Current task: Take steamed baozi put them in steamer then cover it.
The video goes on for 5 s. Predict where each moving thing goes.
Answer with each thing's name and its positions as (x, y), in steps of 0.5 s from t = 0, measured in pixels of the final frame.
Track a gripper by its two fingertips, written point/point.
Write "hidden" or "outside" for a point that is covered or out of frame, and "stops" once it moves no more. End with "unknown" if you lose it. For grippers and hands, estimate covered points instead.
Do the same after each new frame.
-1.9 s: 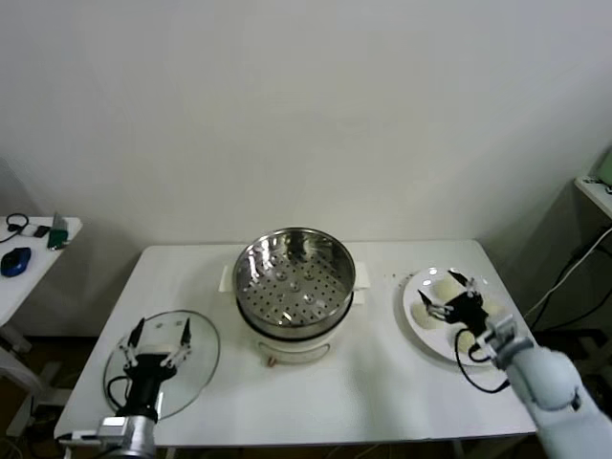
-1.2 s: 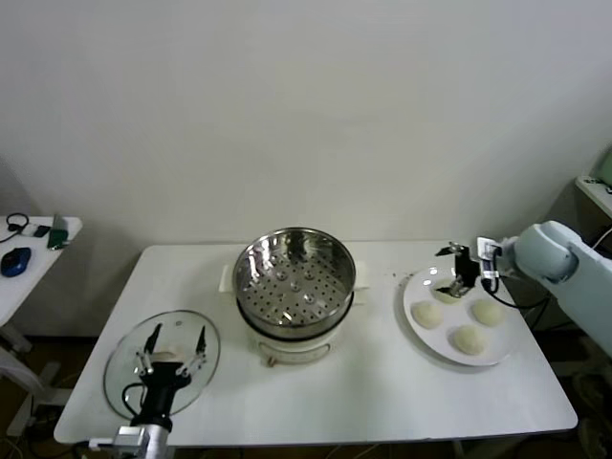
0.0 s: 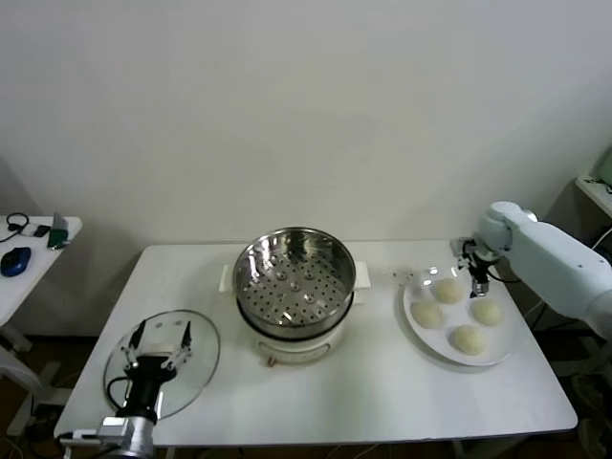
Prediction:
white baozi: (447, 291) (447, 291) (447, 291) (447, 288) (432, 264) (399, 228) (341, 213) (298, 235) (292, 256) (293, 259) (294, 261)
robot's left gripper: (144, 321)/(188, 322) (145, 320)/(188, 322) (142, 324)/(186, 325) (145, 323)/(188, 324) (148, 323)/(191, 324) (154, 324)/(197, 326) (159, 325)/(202, 329) (157, 322)/(201, 327) (155, 322)/(198, 328) stops
robot's right gripper: (460, 268)/(471, 297) (448, 273)/(458, 301) (448, 281)/(456, 305) (448, 279)/(456, 301) (436, 255)/(446, 278) (392, 210)/(410, 232) (323, 204)/(349, 217) (282, 237)/(311, 240) (281, 258)/(309, 258) (281, 257)/(314, 257) (291, 225)/(325, 235)

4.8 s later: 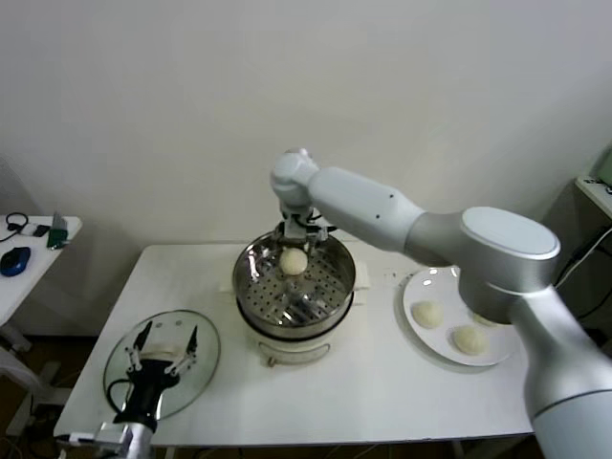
white baozi: (427, 314) (427, 314) (427, 314) (427, 314) (427, 314) (427, 314) (426, 309) (416, 276) (366, 221) (290, 224) (268, 260)
robot's right gripper: (284, 243)/(318, 246) (328, 203)/(357, 227) (410, 242)/(425, 274) (433, 277)/(444, 308) (433, 297)/(441, 327) (426, 301)/(433, 330) (427, 302)/(433, 327) (419, 262)/(423, 286) (363, 205)/(365, 231) (287, 216)/(290, 243) (269, 255)/(273, 283)

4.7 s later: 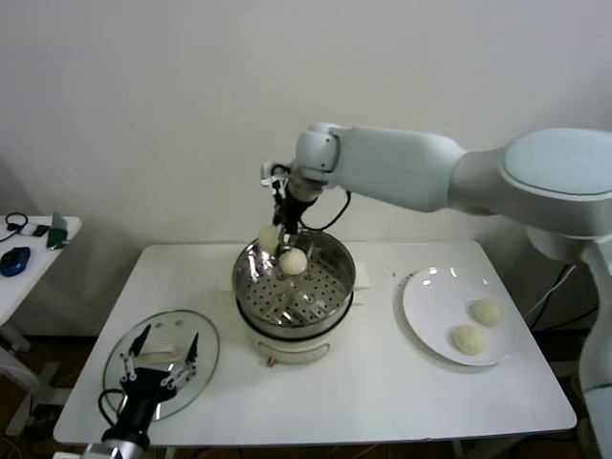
white baozi: (273, 239) (265, 274) (268, 287) stops
white baozi: (469, 339) (469, 339) (469, 339) (469, 339) (469, 339) (469, 339) (469, 339) (469, 339) (469, 338) (465, 325) (435, 291)
robot's left gripper: (149, 326)/(196, 334) (149, 324)/(195, 332) (149, 319)/(195, 326) (149, 319)/(195, 327) (149, 318)/(194, 326) (149, 314)/(195, 321) (148, 317)/(194, 324) (149, 320)/(194, 327) (148, 320)/(194, 327) (150, 320)/(195, 327) (153, 320)/(199, 327)
robot's right gripper: (274, 231)/(277, 259) (268, 263)/(272, 290) (270, 275)/(275, 302) (277, 267)/(283, 298) (333, 249)/(344, 281) (428, 272)/(441, 306) (465, 310)/(478, 343) (470, 321)/(482, 354) (465, 326)/(475, 355) (465, 321)/(474, 347) (434, 271)/(453, 294)

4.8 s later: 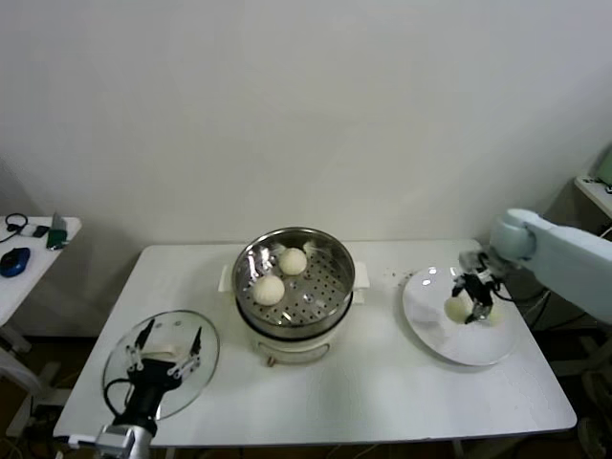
white baozi: (459, 309) (399, 263) (347, 264) (308, 290) (305, 297) (302, 303) stops
robot's right gripper: (453, 298)/(467, 323) (393, 242)/(418, 260) (323, 256)/(354, 262) (292, 296)/(323, 294) (287, 311)/(319, 306) (286, 307)/(323, 300) (294, 270)/(332, 274) (378, 229)/(403, 257) (460, 264)/(474, 297) (491, 291)/(502, 323) (498, 292)/(508, 323)

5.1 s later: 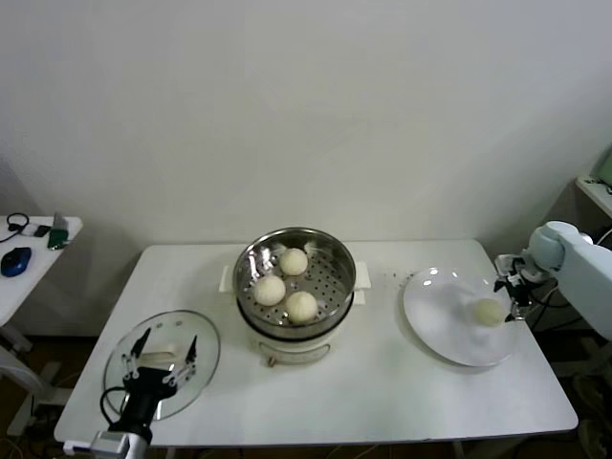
white baozi: (488, 312) (488, 312) (487, 311) (475, 287) (453, 261) (399, 232) (361, 250) (322, 269) (324, 280) stops
robot's left gripper: (150, 329)/(195, 336) (148, 329)/(193, 336) (149, 332)/(194, 338) (151, 333)/(195, 340) (159, 327)/(204, 334) (167, 321)/(211, 330) (169, 319)/(213, 328) (165, 320)/(209, 329) (164, 322)/(209, 331) (162, 321)/(207, 330) (156, 315)/(202, 323)
robot's right gripper: (496, 291)/(506, 322) (488, 296)/(498, 326) (485, 300)/(493, 324) (484, 294)/(490, 317) (457, 247)/(461, 271) (396, 218)/(399, 242) (340, 230)/(343, 254) (325, 257)/(328, 281) (326, 269)/(331, 293) (325, 261)/(331, 290) (322, 230)/(327, 263)

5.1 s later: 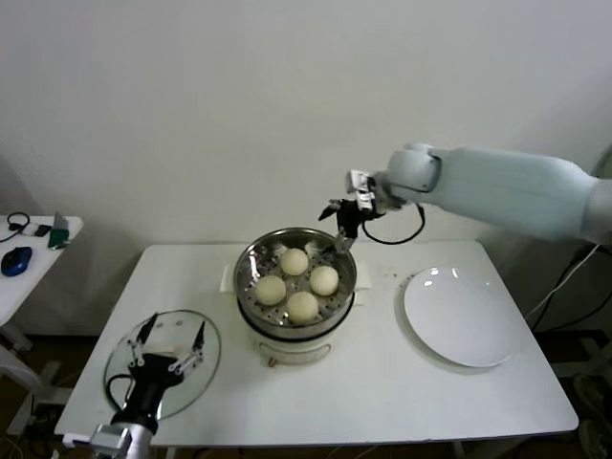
round glass lid: (162, 365) (162, 365) (162, 365) (162, 365) (162, 365) (162, 365) (162, 365) (162, 365) (154, 363) (122, 341) (136, 292)
robot's left gripper: (156, 314)/(202, 322) (159, 308)/(206, 318) (159, 310)/(207, 320) (146, 320)/(177, 342) (151, 333)/(159, 359) (155, 330)/(160, 355) (154, 319)/(161, 342) (159, 323)/(164, 338) (158, 328)/(159, 330) (126, 306)/(128, 308) (129, 255)/(130, 258)
robot's right gripper: (321, 221)/(324, 256) (352, 188)/(334, 221) (404, 194)/(371, 214) (458, 254)/(420, 264) (460, 301)/(422, 310) (457, 311)/(418, 320) (452, 317)/(413, 327) (448, 319)/(409, 330) (441, 317)/(403, 327) (442, 310)/(404, 321) (441, 303)/(404, 313)

